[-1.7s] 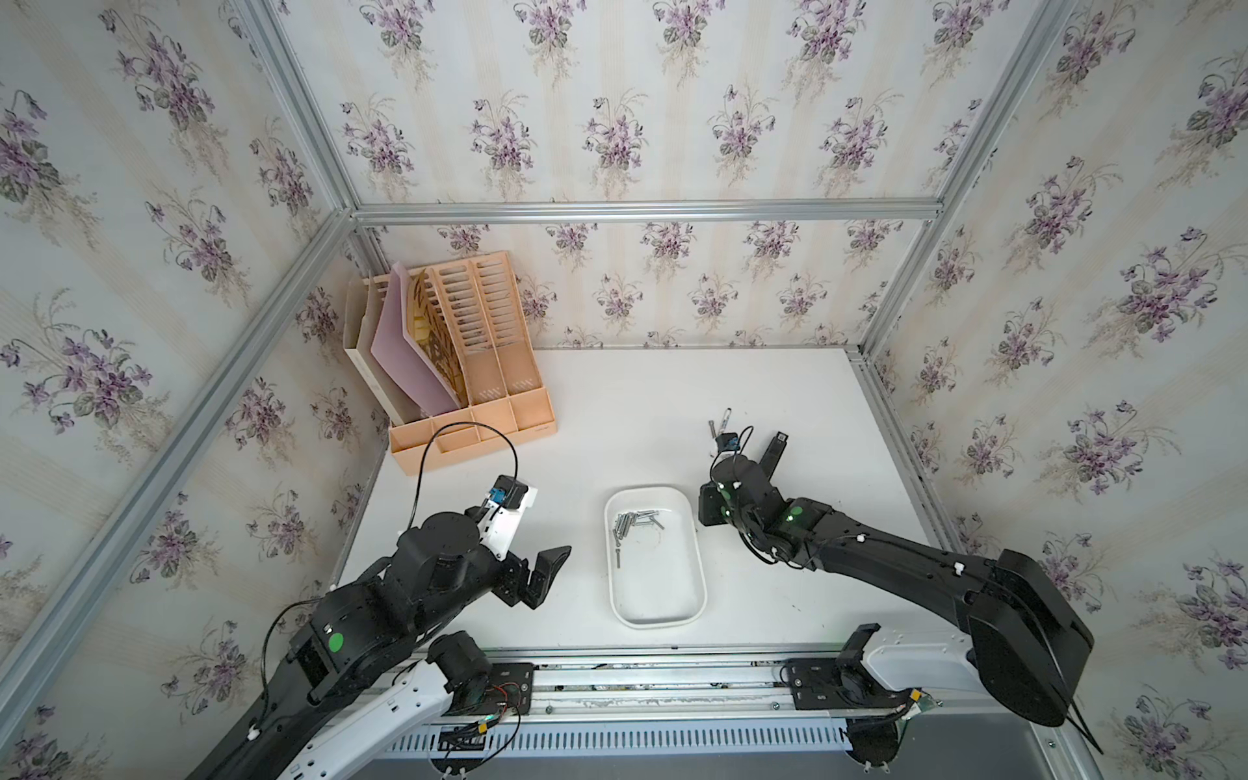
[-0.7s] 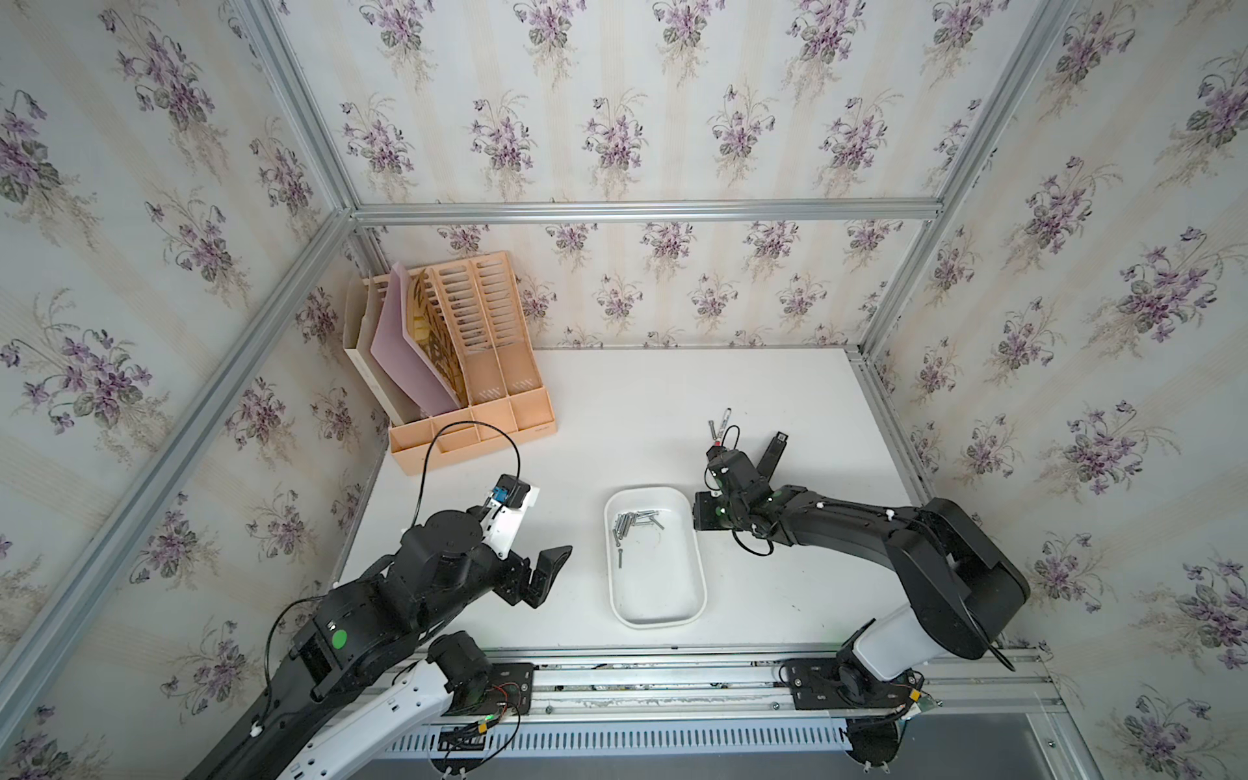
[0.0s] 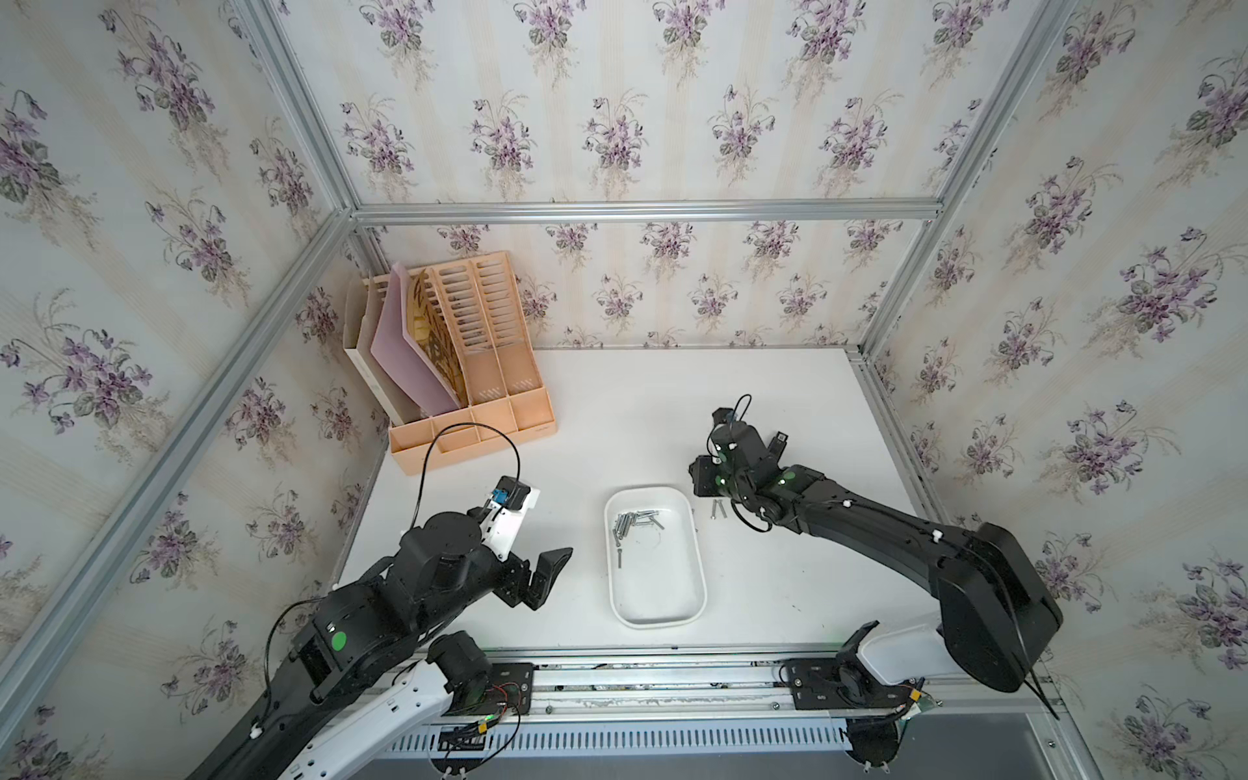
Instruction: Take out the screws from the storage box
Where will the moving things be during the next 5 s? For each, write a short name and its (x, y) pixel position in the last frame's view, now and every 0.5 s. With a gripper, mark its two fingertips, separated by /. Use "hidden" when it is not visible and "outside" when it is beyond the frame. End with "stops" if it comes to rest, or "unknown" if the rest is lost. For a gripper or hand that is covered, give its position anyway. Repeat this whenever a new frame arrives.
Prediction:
robot's right gripper: (688, 470)/(699, 470) (646, 493)/(660, 488) (623, 540)/(631, 536) (616, 555)/(627, 548) (617, 551)/(622, 548) (630, 543)/(632, 542) (675, 500)/(678, 499) (712, 491)/(715, 491) (713, 501)/(716, 501) (705, 502)/(712, 502) (686, 492)/(697, 490)

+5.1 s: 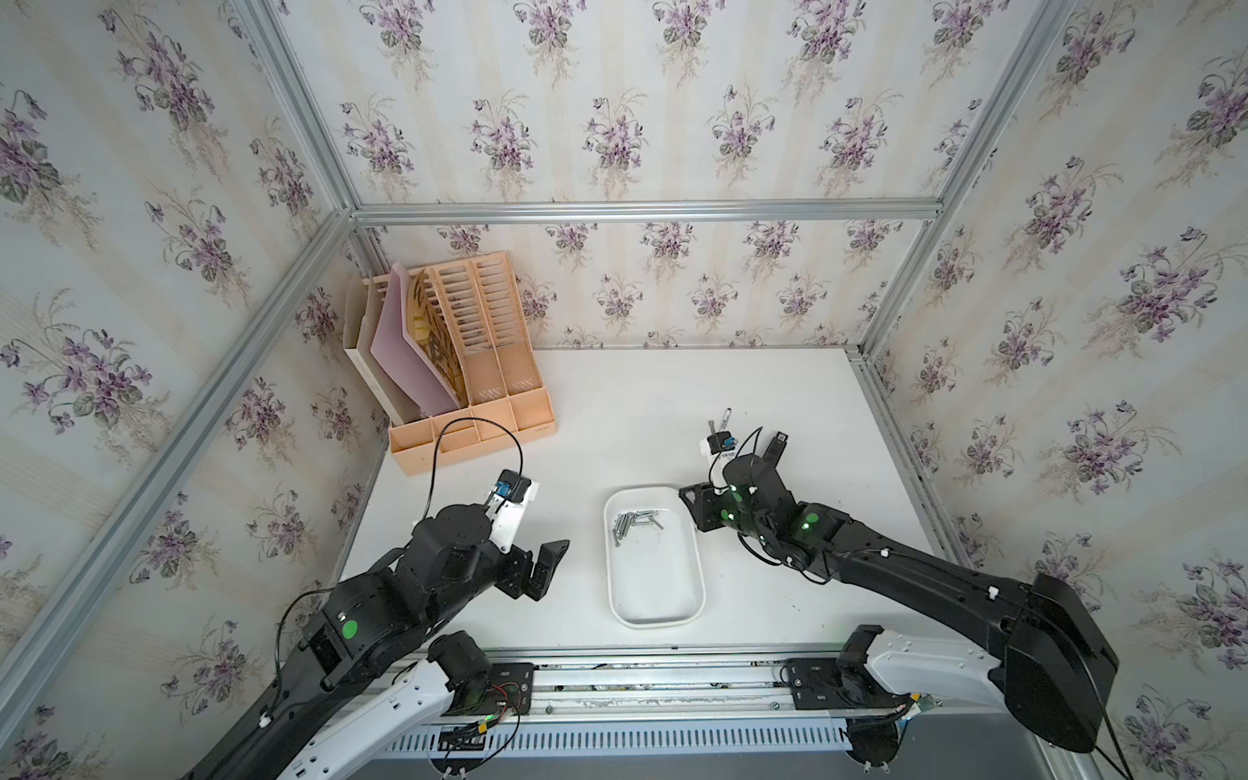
silver screw: (642, 519) hidden hidden hidden (661, 548) (672, 551) (664, 544) (653, 530) (651, 520) stops
robot's right gripper: (679, 493)/(693, 490) (644, 517)/(653, 513) (652, 524)/(662, 519) (656, 524)/(665, 520) (660, 523)/(661, 522) (683, 497)/(684, 497) (720, 484)/(721, 484) (710, 499)/(711, 499) (702, 506)/(707, 506) (702, 500)/(714, 500) (669, 501)/(681, 497)

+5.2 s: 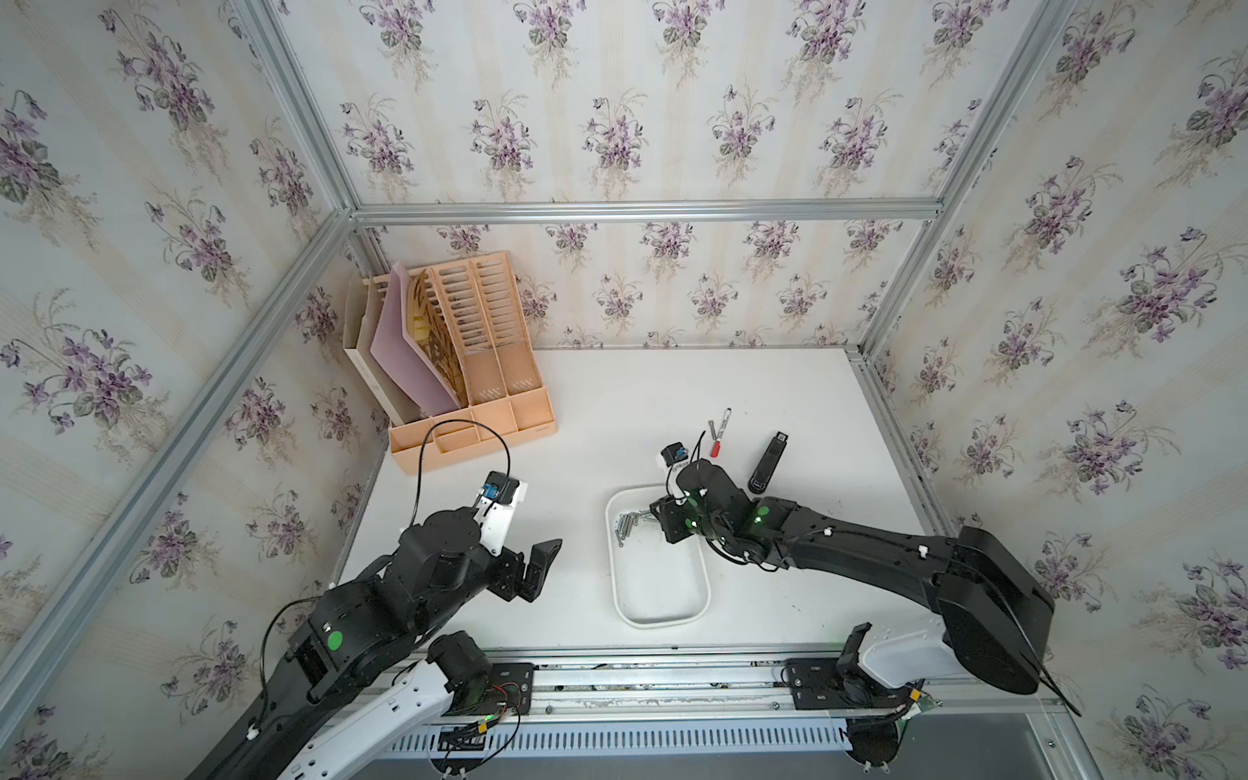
silver screw: (651, 511) hidden hidden hidden hidden hidden hidden hidden (704, 507) hidden hidden
robot's right gripper: (652, 507)/(662, 503) (644, 522)/(656, 517) (649, 524)/(662, 518) (648, 515)/(655, 512) (654, 520)/(654, 520) (661, 512)/(662, 511) (701, 484)/(702, 484) (716, 491)/(717, 491) (721, 501)/(722, 501) (688, 493)/(697, 492) (646, 510)/(652, 508)

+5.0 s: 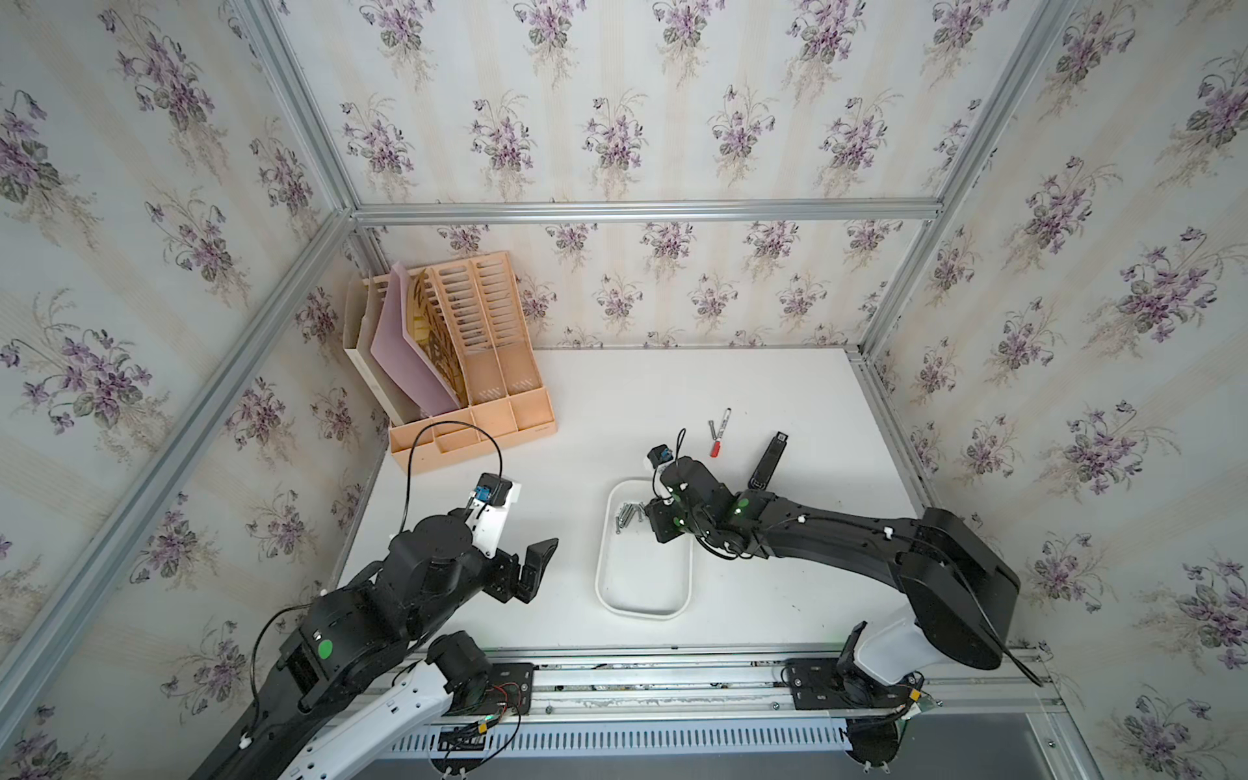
silver screw: (645, 513) hidden hidden hidden (649, 608) hidden (640, 556) (643, 570) (655, 588) stops
robot's right gripper: (646, 510)/(652, 508) (645, 522)/(654, 518) (645, 525)/(655, 520) (649, 524)/(652, 522) (658, 510)/(660, 510) (644, 512)/(652, 509) (642, 506)/(648, 503) (650, 495)/(651, 494) (713, 474)/(715, 474) (720, 491)/(721, 491) (715, 495)/(722, 495)

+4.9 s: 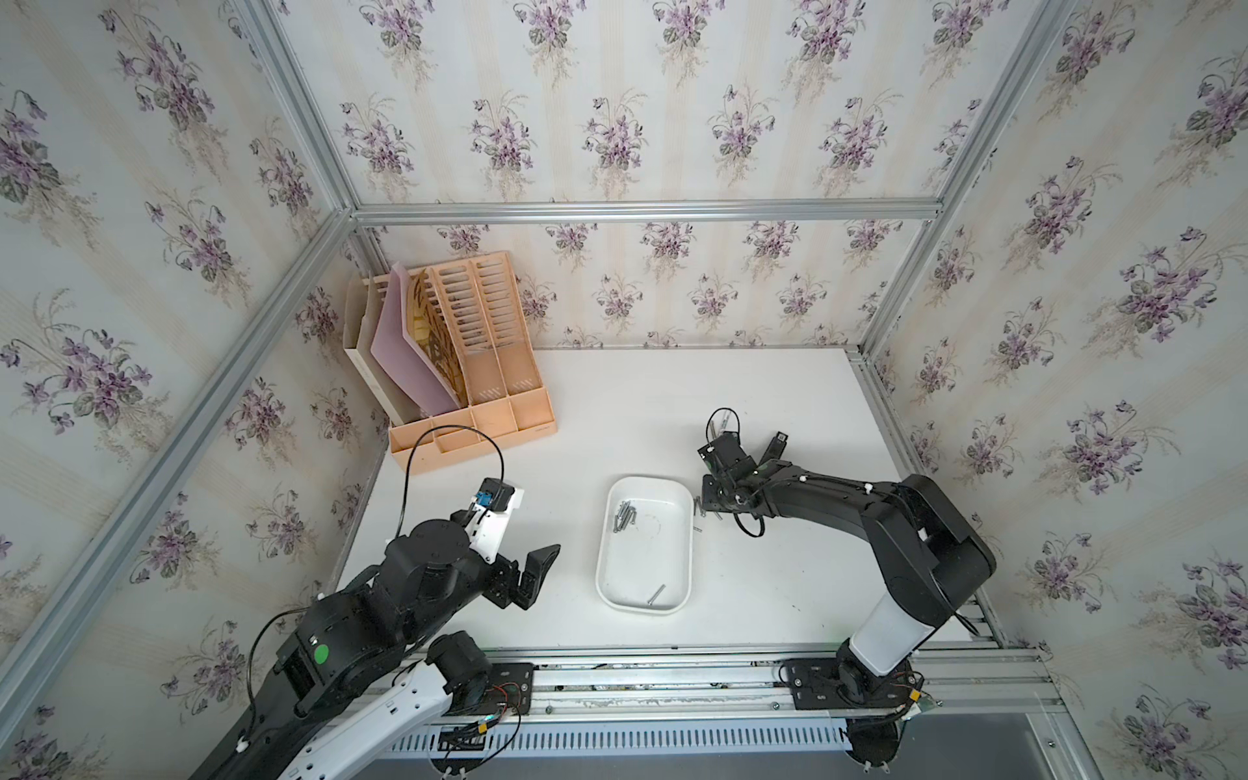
robot's right gripper: (717, 495)/(720, 495) (709, 486)/(717, 487) (660, 493)/(668, 490) (632, 516)/(641, 512) (632, 522)/(640, 518) (637, 514)/(638, 514) (651, 508)/(652, 507) (653, 504)/(660, 501) (647, 514)/(655, 511) (639, 517)/(647, 514) (643, 510)/(643, 510)

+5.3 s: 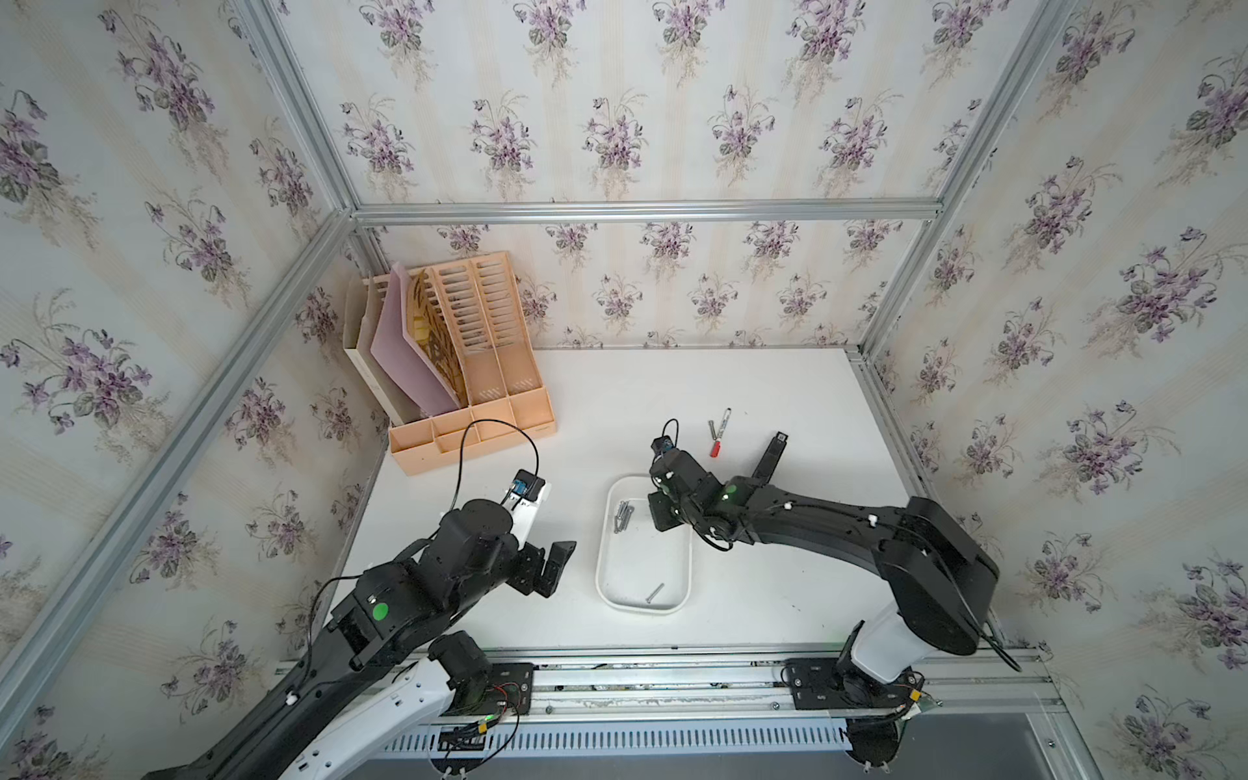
robot's right gripper: (658, 499)/(659, 499) (712, 475)/(713, 475) (715, 490)/(716, 491) (712, 492)/(718, 493) (712, 486)/(720, 487) (661, 490)/(672, 488) (633, 510)/(644, 506) (624, 520)/(634, 516) (632, 516)/(633, 515) (648, 502)/(649, 502) (686, 478)/(688, 478)

